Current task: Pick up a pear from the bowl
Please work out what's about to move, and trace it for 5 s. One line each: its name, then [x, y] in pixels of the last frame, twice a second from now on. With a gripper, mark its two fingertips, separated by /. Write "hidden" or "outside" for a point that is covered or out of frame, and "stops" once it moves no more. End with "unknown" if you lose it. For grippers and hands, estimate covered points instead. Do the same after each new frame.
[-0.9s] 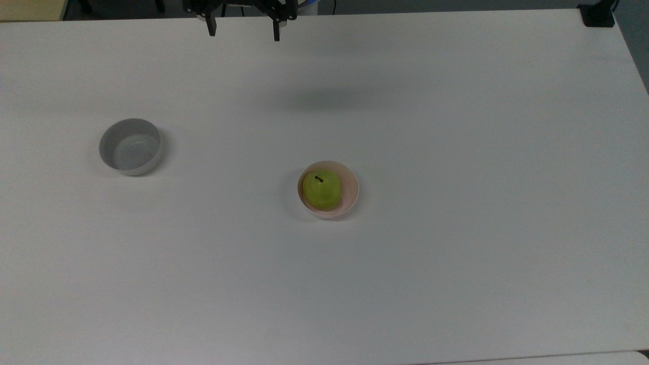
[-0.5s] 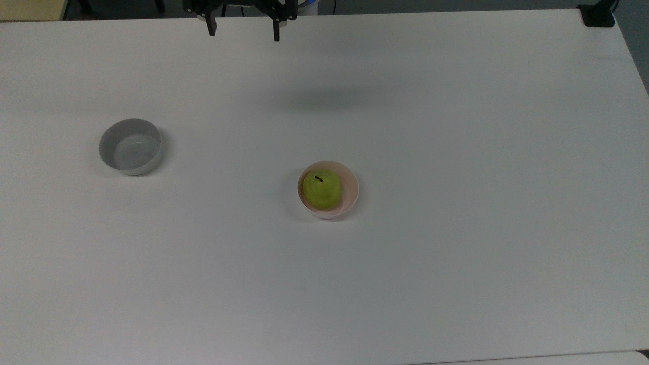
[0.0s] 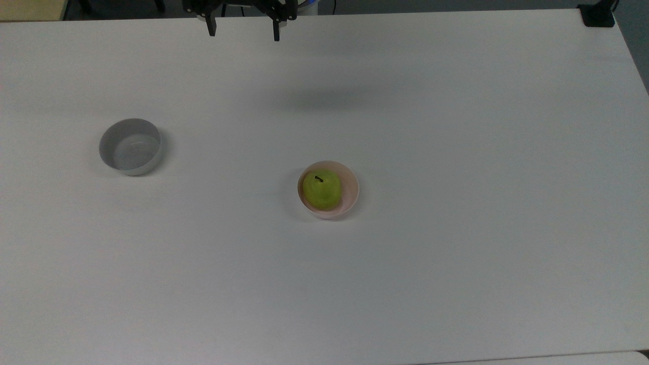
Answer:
black robot gripper: [213, 35]/[277, 41] [216, 40]/[280, 45] [235, 63]/[298, 65] [268, 107]/[328, 104] [287, 144]/[343, 140] [296, 171]/[348, 166] [297, 185]/[345, 180] [300, 190]/[346, 185] [299, 193]/[345, 188] [302, 195]/[347, 190] [305, 195]/[348, 191]

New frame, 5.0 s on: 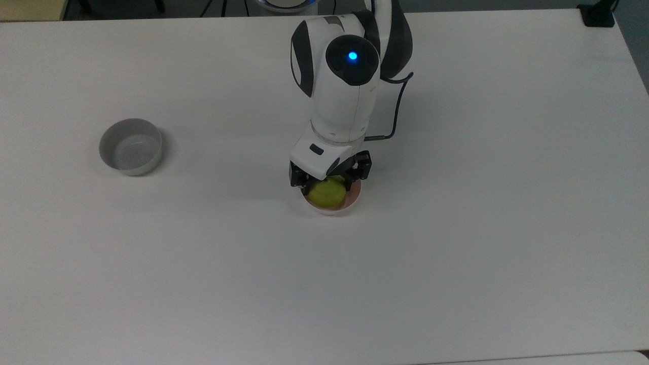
green pear: [327, 188] [325, 173] [325, 136] [257, 141] [205, 176] [212, 202] [215, 210] [216, 215] stops
black robot gripper: [305, 195]/[348, 191] [302, 179]/[347, 176] [300, 141]/[351, 139] [230, 146]/[282, 144] [180, 179]/[231, 181] [188, 207]/[235, 208] [191, 215]/[237, 216] [191, 217]/[238, 217] [188, 216]/[239, 216] [191, 190]/[247, 190] [208, 118]/[270, 121]

